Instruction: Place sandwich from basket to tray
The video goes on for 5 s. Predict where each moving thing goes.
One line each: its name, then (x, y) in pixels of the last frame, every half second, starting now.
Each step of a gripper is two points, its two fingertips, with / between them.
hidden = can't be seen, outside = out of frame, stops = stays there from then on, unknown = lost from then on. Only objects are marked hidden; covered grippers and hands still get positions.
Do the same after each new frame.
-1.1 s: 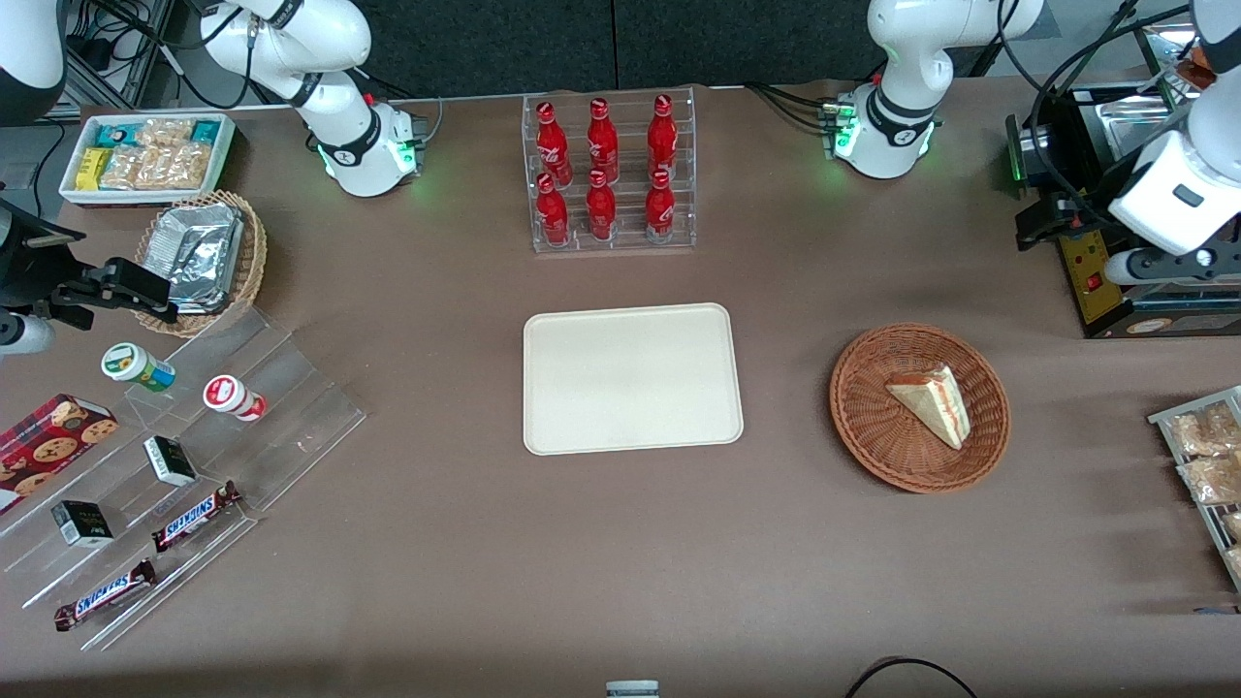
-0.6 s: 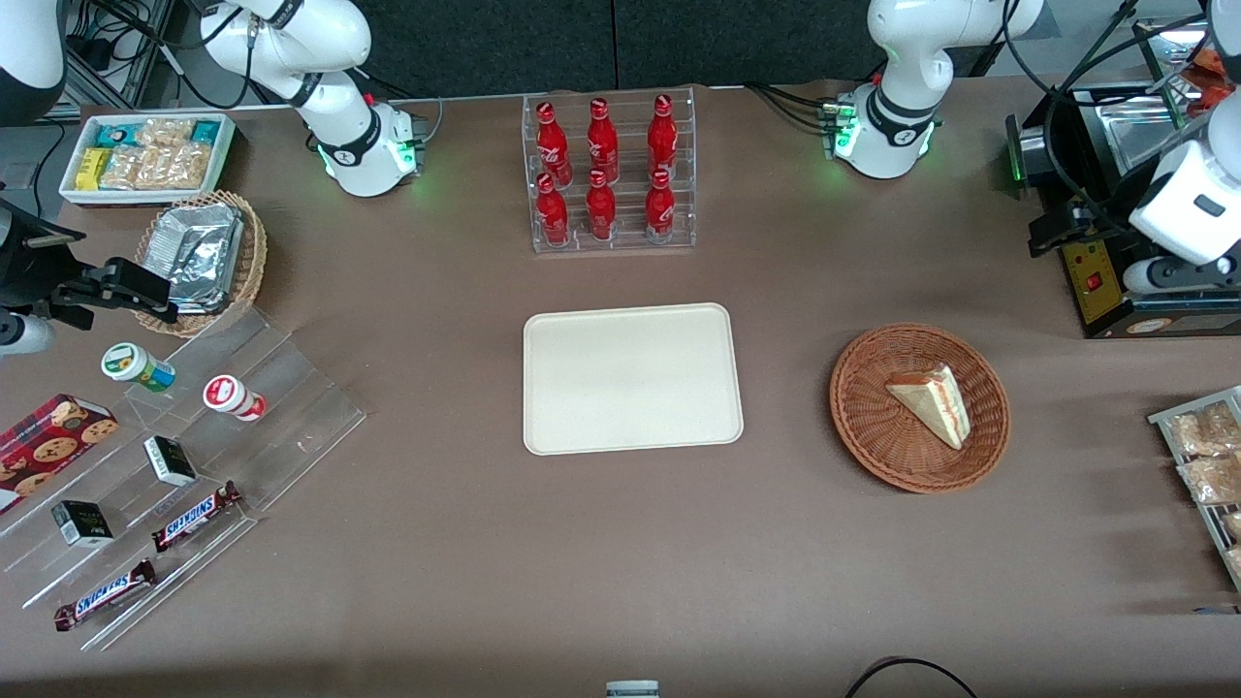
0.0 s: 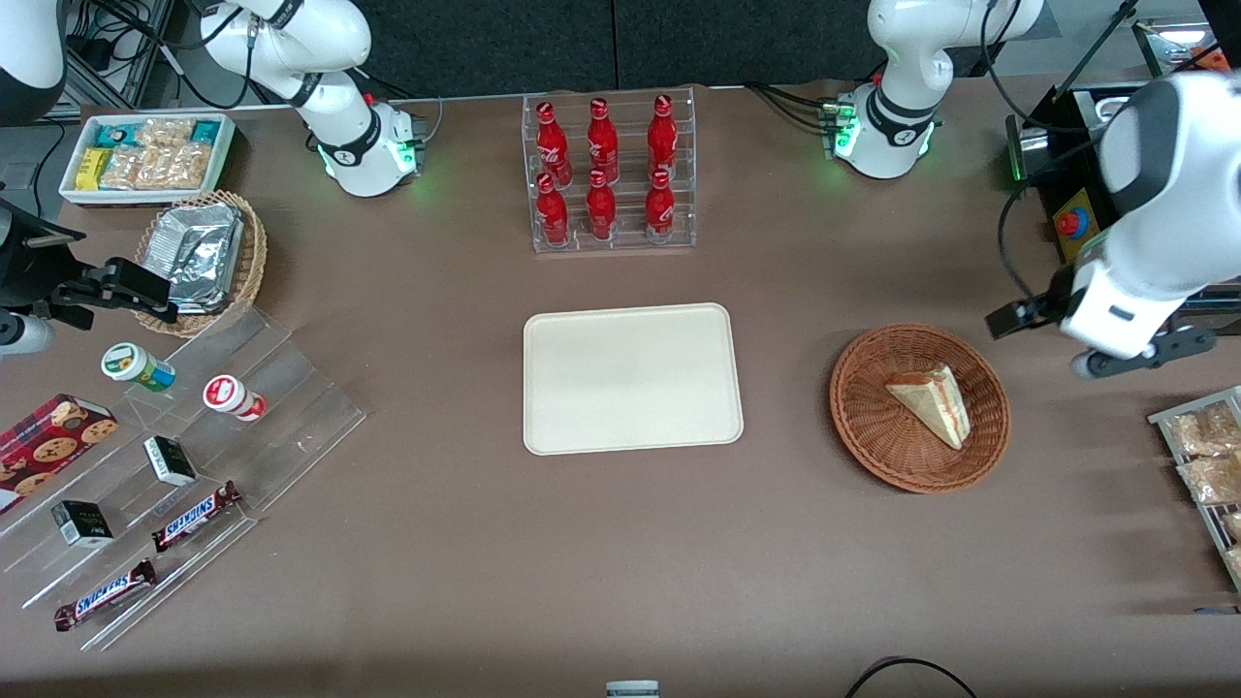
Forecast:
triangular sandwich: (935, 403) (935, 403) (935, 403) (935, 403) (935, 403) (935, 403) (935, 403) (888, 396) (826, 388) (713, 381) (648, 385)
gripper: (996, 332)/(1062, 314) (963, 379)/(1015, 347) (949, 411)/(991, 373) (935, 417)/(972, 380) (922, 411)/(958, 376) (920, 402)/(949, 374) (927, 391)/(937, 382) (927, 376)/(934, 370) (819, 360)/(827, 356) (691, 350)/(700, 348) (642, 356)/(650, 356)

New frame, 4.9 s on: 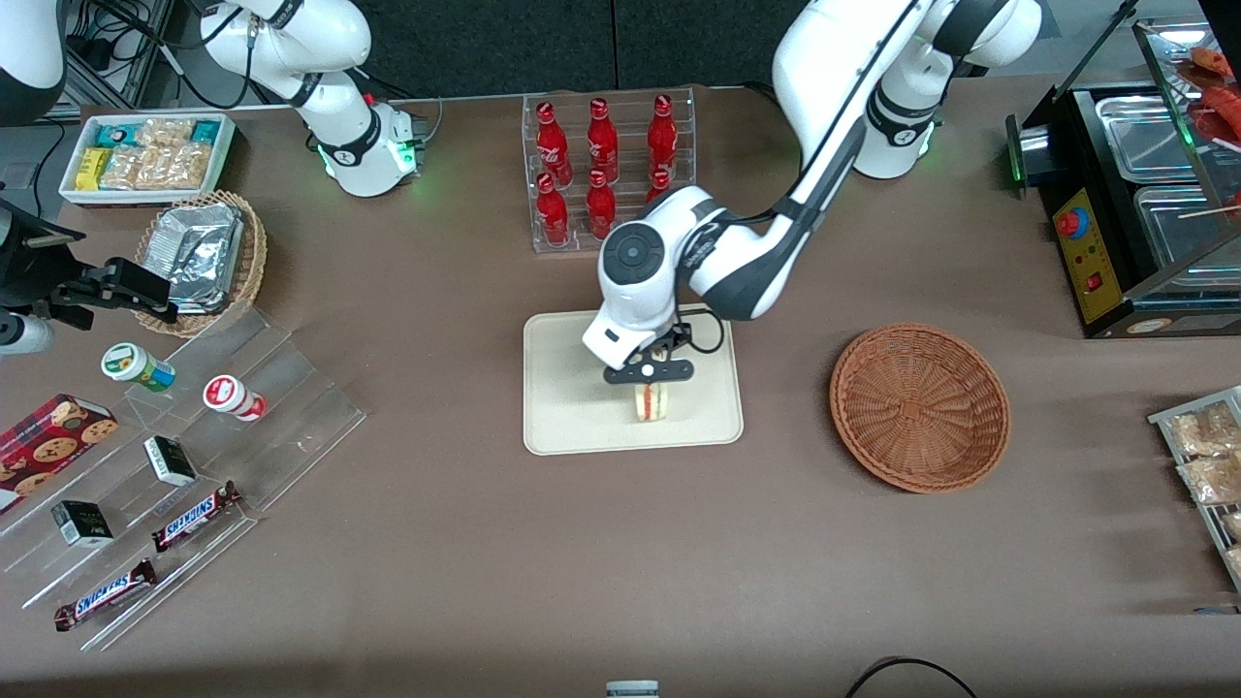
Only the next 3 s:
gripper: (648, 355)/(656, 354) (640, 363)/(648, 363) (633, 366)/(656, 365) (613, 369)/(667, 366) (647, 370)/(706, 358) (761, 410)/(822, 390) (892, 369)/(962, 359)

